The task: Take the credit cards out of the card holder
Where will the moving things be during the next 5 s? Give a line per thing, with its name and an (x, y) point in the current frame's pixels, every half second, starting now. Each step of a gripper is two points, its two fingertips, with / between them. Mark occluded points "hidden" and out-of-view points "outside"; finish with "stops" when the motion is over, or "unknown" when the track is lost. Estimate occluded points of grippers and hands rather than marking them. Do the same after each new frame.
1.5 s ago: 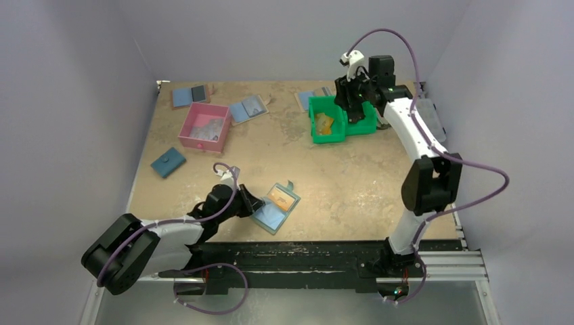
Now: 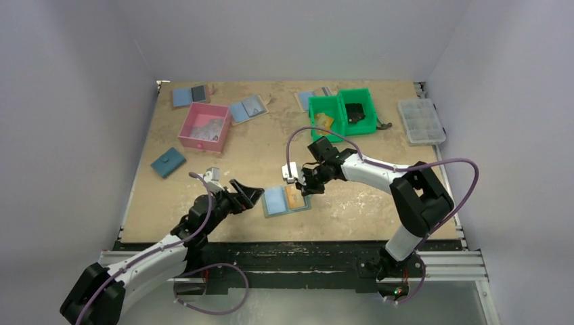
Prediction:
robot's left gripper: (247, 194)/(262, 189) (277, 195)/(282, 194) (281, 195)/(286, 193) (283, 197)/(287, 195) (284, 196)/(285, 196) (282, 197)/(282, 197) (280, 198)/(281, 198) (277, 200)/(278, 200) (279, 200)/(280, 199) (276, 201)/(277, 200) (275, 201)/(277, 200)
robot's right gripper: (302, 194)/(302, 194) (298, 192)/(298, 191) (298, 191)/(298, 191) (298, 191)/(298, 191) (297, 192)/(297, 192) (299, 192)/(299, 190) (298, 192)/(298, 190) (295, 191)/(295, 190) (291, 198)/(291, 197) (290, 193)/(291, 193) (291, 193)/(291, 192)

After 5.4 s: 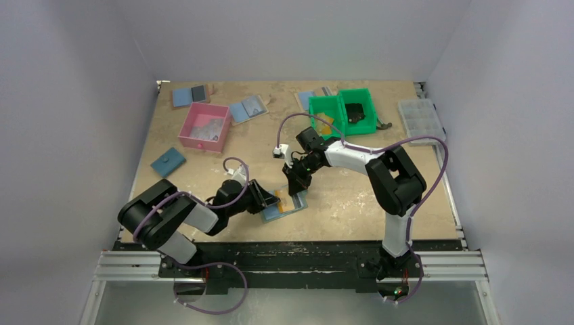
orange credit card: (284, 200) (284, 200) (284, 200) (283, 200) (276, 202) (270, 200) (276, 199) (287, 200) (300, 183) (313, 161) (327, 136)
robot's left gripper: (276, 201)/(279, 199) (275, 203)/(277, 200) (278, 201)/(281, 197) (277, 201)/(277, 200) (269, 202)/(269, 201) (263, 200)/(263, 200) (268, 197)/(268, 197) (281, 199)/(282, 199) (286, 199)/(287, 200) (262, 184)/(278, 188) (247, 189)/(264, 189)
robot's right gripper: (291, 193)/(291, 193) (290, 193)/(290, 192) (290, 193)/(290, 193) (290, 193)/(290, 193) (290, 193)/(291, 192) (294, 194)/(294, 190) (302, 185)/(300, 172) (302, 194)/(298, 179) (294, 201)/(293, 200) (302, 187)/(302, 187) (330, 141)/(330, 141)

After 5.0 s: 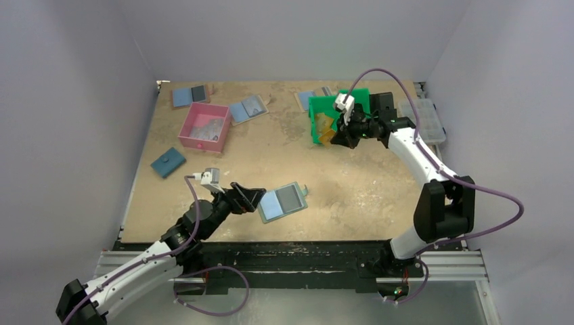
orange credit card: (327, 136) (331, 118) (326, 121) (325, 125) stops
robot's left gripper: (247, 189)/(264, 189) (246, 193)/(264, 193) (245, 194)/(264, 194) (246, 195)/(265, 194) (248, 195)/(266, 194) (254, 196)/(269, 194) (258, 200)/(272, 197) (260, 204)/(275, 201) (263, 202)/(277, 200) stops
robot's right gripper: (331, 141)/(331, 140) (334, 119)/(334, 118) (331, 124)/(332, 124) (332, 118)/(339, 111) (331, 121)/(340, 108) (328, 157)/(340, 135) (327, 161)/(336, 138) (327, 163)/(336, 141) (327, 166)/(336, 144) (327, 169)/(335, 147) (327, 170)/(334, 149)

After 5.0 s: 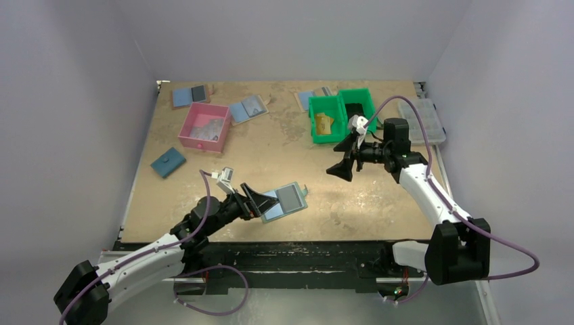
robot's right gripper: (327, 170)/(334, 149) (326, 172)/(333, 151) (327, 173)/(333, 152) (323, 176)/(329, 155) (318, 183)/(322, 161) (307, 195)/(309, 172) (299, 188)/(301, 180) (298, 189)/(300, 182) stops

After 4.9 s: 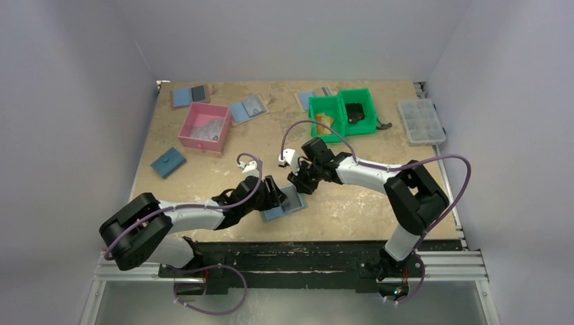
robot's right gripper: (298, 191)/(300, 185) (298, 190)/(301, 184) (297, 192)/(299, 186) (292, 197)/(294, 191) (293, 193)/(296, 180) (289, 191)/(295, 178) (288, 191)/(294, 182) (288, 194)/(293, 186) stops

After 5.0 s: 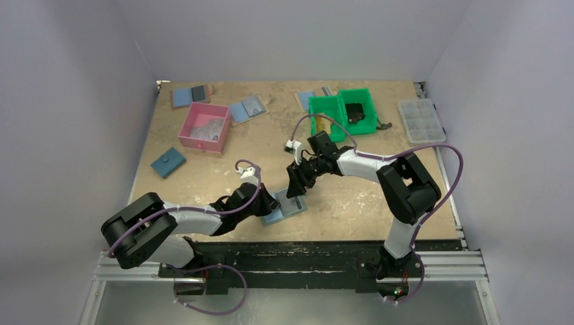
robot's left gripper: (278, 203)/(279, 202) (278, 203)/(279, 203) (279, 202)/(281, 202) (275, 204)/(286, 203) (277, 205)/(290, 205) (277, 205)/(290, 204) (273, 207)/(289, 205) (272, 209)/(288, 206) (270, 209)/(287, 206) (269, 210)/(285, 207) (275, 209)/(281, 208)
robot's right gripper: (287, 196)/(291, 190) (286, 197)/(291, 191) (286, 197)/(290, 192) (285, 198)/(288, 193) (283, 199)/(286, 195) (281, 199)/(285, 195) (279, 201)/(282, 197) (278, 202)/(280, 199) (276, 203)/(277, 200) (274, 204)/(275, 203) (272, 205)/(272, 205)

